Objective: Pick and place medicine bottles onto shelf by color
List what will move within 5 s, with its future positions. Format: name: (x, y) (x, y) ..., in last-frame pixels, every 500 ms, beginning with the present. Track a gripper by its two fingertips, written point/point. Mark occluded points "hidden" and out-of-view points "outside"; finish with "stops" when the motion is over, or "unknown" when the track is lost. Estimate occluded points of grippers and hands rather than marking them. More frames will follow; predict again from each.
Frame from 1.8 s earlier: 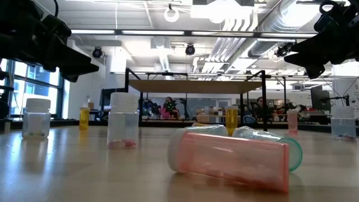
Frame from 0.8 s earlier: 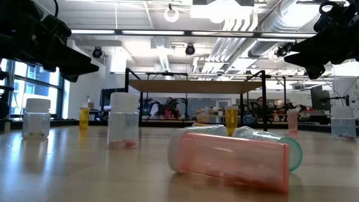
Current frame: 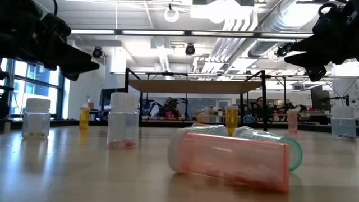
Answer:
clear square bottle with white cap: (343, 123) (343, 123) (343, 123) (343, 123) (343, 123) (343, 123) (343, 123) (343, 123) (341, 123) (332, 117) (245, 42)
robot's right gripper: (290, 50)/(284, 61) (285, 41)/(281, 52) (285, 7)/(279, 22) (274, 6)/(273, 21) (286, 35)/(291, 44) (321, 77)/(330, 81) (332, 94)/(345, 97) (334, 106)/(348, 106) (335, 116)/(347, 114) (325, 104)/(333, 104) (242, 32)/(248, 35)

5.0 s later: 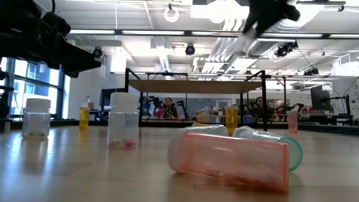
clear square bottle with white cap: (245, 42) (234, 21) (231, 39) (228, 56) (226, 71) (226, 74) stops
robot's right gripper: (242, 32)/(248, 35) (236, 17)/(242, 20) (229, 37)/(235, 39) (228, 57)/(234, 57) (224, 69)/(229, 69) (223, 74)/(229, 74) (222, 73)/(231, 73) (222, 55)/(230, 55) (225, 43)/(231, 43) (249, 44)/(255, 46) (235, 42)/(241, 48)

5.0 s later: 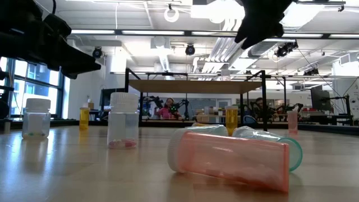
yellow pill bottle: (84, 117) (84, 117) (84, 117) (84, 117) (84, 117) (84, 117) (85, 116) (90, 108) (104, 77) (134, 51) (149, 56)
robot's left gripper: (101, 68)/(96, 63) (91, 69)/(96, 66) (89, 81)/(97, 80) (85, 95)/(95, 95) (83, 103)/(92, 104) (80, 110)/(89, 112) (81, 111)/(87, 113) (82, 111)/(87, 113) (102, 71)/(106, 72) (132, 39)/(136, 39) (151, 58)/(154, 58)
robot's right gripper: (235, 42)/(241, 48) (223, 25)/(228, 35) (223, 27)/(229, 36) (224, 27)/(229, 37) (224, 27)/(229, 37) (224, 27)/(229, 37) (224, 27)/(229, 37) (224, 28)/(229, 37) stops

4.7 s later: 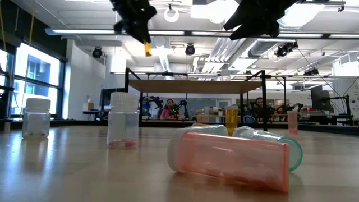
yellow pill bottle: (147, 47) (150, 62) (153, 75) (151, 75) (153, 75) stops
robot's left gripper: (146, 44)/(149, 44) (151, 65)/(154, 64) (151, 73)/(154, 72) (149, 73)/(152, 73) (152, 75)/(155, 75) (152, 75)/(155, 75) (152, 71)/(156, 70) (144, 51)/(148, 49) (148, 40)/(151, 36) (152, 56)/(154, 53) (153, 67)/(153, 63)
robot's right gripper: (225, 29)/(230, 38) (226, 30)/(231, 39) (226, 31)/(231, 40) (226, 31)/(231, 40) (226, 31)/(231, 40) (226, 31)/(231, 40) (226, 31)/(231, 40) (227, 33)/(232, 41) (227, 33)/(233, 42) (229, 28)/(237, 35) (253, 27)/(262, 33)

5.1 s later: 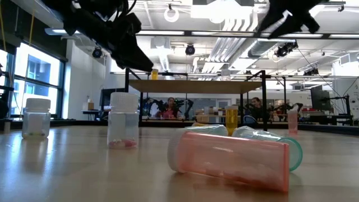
pink pill bottle: (292, 121) (292, 121) (292, 121) (292, 121) (292, 121) (292, 121) (292, 121) (292, 121) (293, 121) (289, 93) (266, 49)
robot's right gripper: (259, 34)/(268, 40) (280, 58)/(291, 61) (293, 85)/(307, 86) (288, 99)/(302, 101) (288, 105)/(301, 107) (284, 108)/(297, 109) (285, 112)/(298, 112) (286, 115)/(298, 114) (289, 114)/(295, 114) (285, 89)/(291, 88) (264, 40)/(270, 41)

